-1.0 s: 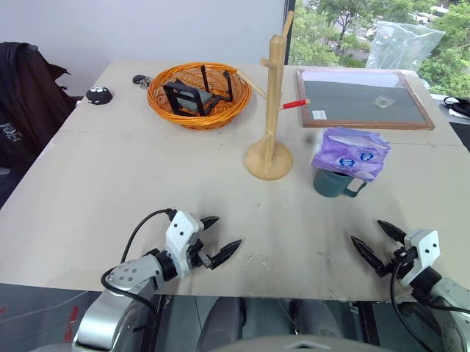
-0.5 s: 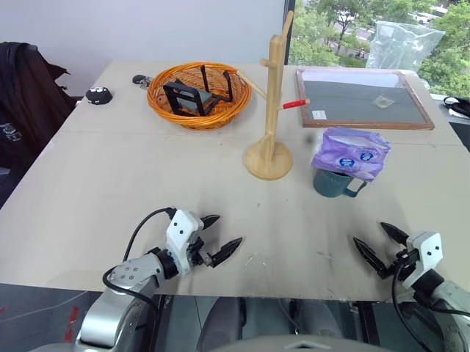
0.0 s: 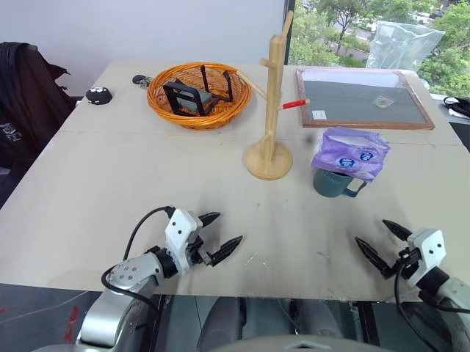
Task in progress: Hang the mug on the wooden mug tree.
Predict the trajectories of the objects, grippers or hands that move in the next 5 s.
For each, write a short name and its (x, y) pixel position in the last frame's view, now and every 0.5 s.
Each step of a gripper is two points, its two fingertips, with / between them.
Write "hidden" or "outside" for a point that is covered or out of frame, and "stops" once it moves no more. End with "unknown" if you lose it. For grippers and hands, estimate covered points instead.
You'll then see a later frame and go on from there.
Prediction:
purple tissue pack: (351, 153) (351, 153) (351, 152) (347, 144) (347, 141) (363, 126) (443, 152) (410, 191) stops
left gripper: (221, 213)/(243, 235) (245, 188)/(262, 222) (249, 177)/(268, 212) (245, 170)/(266, 202) (242, 166)/(264, 198) (245, 161)/(267, 192) (297, 152)/(315, 194) (301, 155)/(319, 196) (296, 166)/(311, 206) (293, 165)/(309, 203) (290, 164)/(307, 200)
right gripper: (383, 219)/(355, 237) (370, 148)/(343, 181) (343, 139)/(319, 171) (330, 144)/(319, 164) (330, 147)/(324, 156) (346, 133)/(339, 143) (419, 154)/(414, 160) (455, 139)/(413, 157) (386, 188)/(354, 193) (379, 183)/(352, 189) (371, 178)/(350, 186)

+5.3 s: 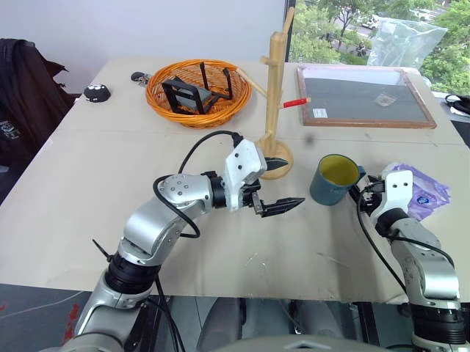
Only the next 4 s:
teal mug with yellow interior: (335, 180) (337, 178) (348, 151) (346, 124) (331, 119) (317, 120) (308, 126) (298, 133) (295, 139)
left gripper: (289, 163)/(305, 199) (286, 163)/(303, 198) (274, 146)/(299, 178) (258, 134)/(291, 160) (247, 140)/(282, 163) (242, 149)/(277, 170) (238, 154)/(272, 174) (234, 160)/(266, 179) (227, 175)/(257, 195)
right gripper: (366, 175)/(349, 184) (363, 174)/(352, 181) (367, 136)/(361, 142) (356, 96)/(354, 101) (334, 87)/(333, 93) (317, 88)/(316, 93) (336, 96)/(333, 111) (355, 103)/(350, 129) (369, 140)/(362, 171)

